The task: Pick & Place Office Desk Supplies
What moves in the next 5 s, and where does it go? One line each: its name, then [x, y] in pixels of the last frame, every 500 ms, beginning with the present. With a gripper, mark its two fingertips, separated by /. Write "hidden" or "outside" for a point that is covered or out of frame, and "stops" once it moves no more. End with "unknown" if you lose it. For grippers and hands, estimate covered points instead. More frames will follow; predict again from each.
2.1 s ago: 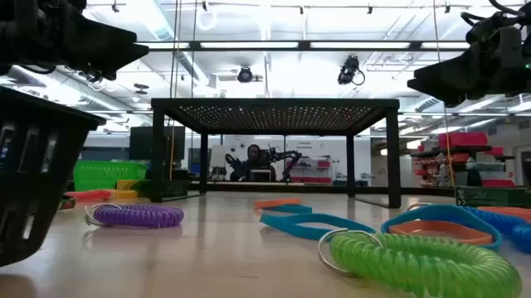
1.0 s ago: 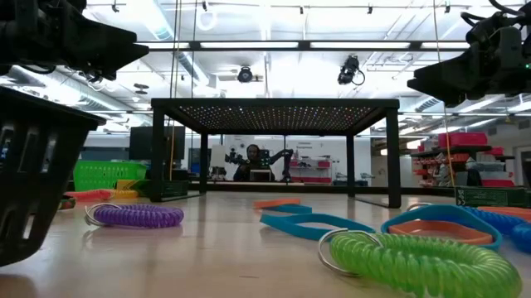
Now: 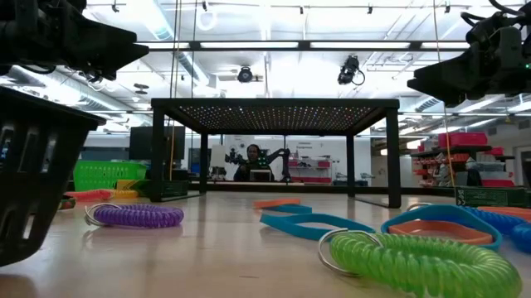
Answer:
robot's left gripper: [148, 49]/[136, 37] [148, 49]/[136, 38] [148, 49]/[136, 38] [148, 49]/[136, 38] [148, 48]/[136, 36] [148, 45]/[137, 31] [148, 45]/[136, 29] [151, 60]/[140, 46] [151, 58]/[140, 45] [151, 65]/[139, 52] [150, 67]/[138, 55]
robot's right gripper: [412, 77]/[406, 85] [412, 77]/[406, 86] [412, 77]/[406, 85] [412, 77]/[406, 85] [412, 73]/[406, 86] [414, 44]/[407, 62] [414, 68]/[407, 83] [403, 53]/[393, 68] [403, 42]/[388, 63] [443, 91]/[421, 112] outside/[522, 149]

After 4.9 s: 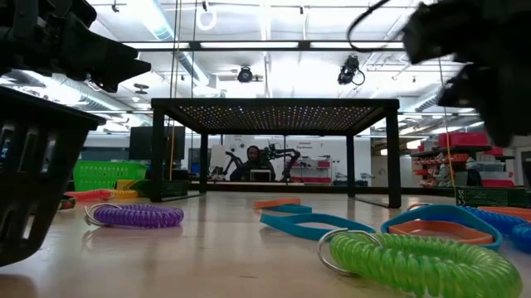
robot's right gripper: [527, 135]/[506, 146] outside outside outside outside outside outside outside outside outside outside

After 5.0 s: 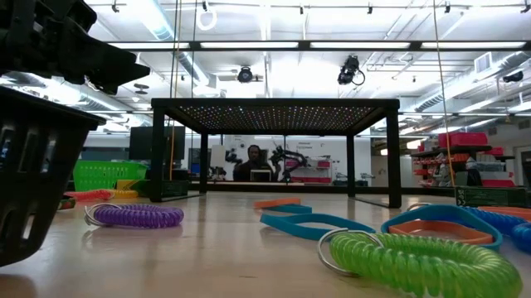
orange rubber wristband: [514, 214] [514, 214] [514, 214] [514, 214] [514, 214] [514, 214] [514, 214] [514, 214] [514, 214] [515, 213] [499, 201]
robot's right gripper: outside outside outside outside [474, 140]/[470, 141] [508, 172]/[493, 171] [508, 180]/[493, 177] outside/[529, 213] outside/[527, 216] outside outside

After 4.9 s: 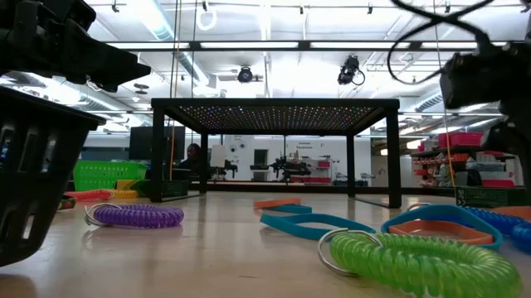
orange rubber wristband: [516, 213] [433, 155] [430, 89] [489, 59] hidden hidden hidden hidden hidden hidden hidden
robot's right gripper: outside [438, 118]/[438, 118] [425, 44]/[425, 44] [500, 15]/[500, 15] outside outside outside outside outside outside outside

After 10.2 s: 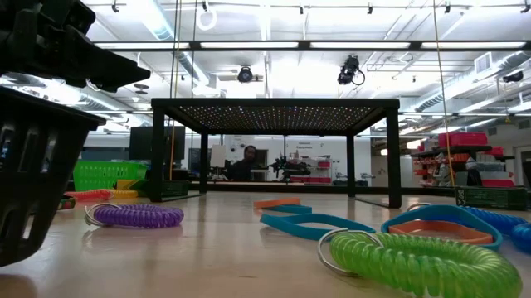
robot's left gripper: [149, 74]/[137, 66] [149, 74]/[137, 66] [149, 74]/[137, 66] [150, 73]/[137, 65] [150, 70]/[138, 61] [150, 70]/[138, 61] [150, 66]/[138, 56] stops

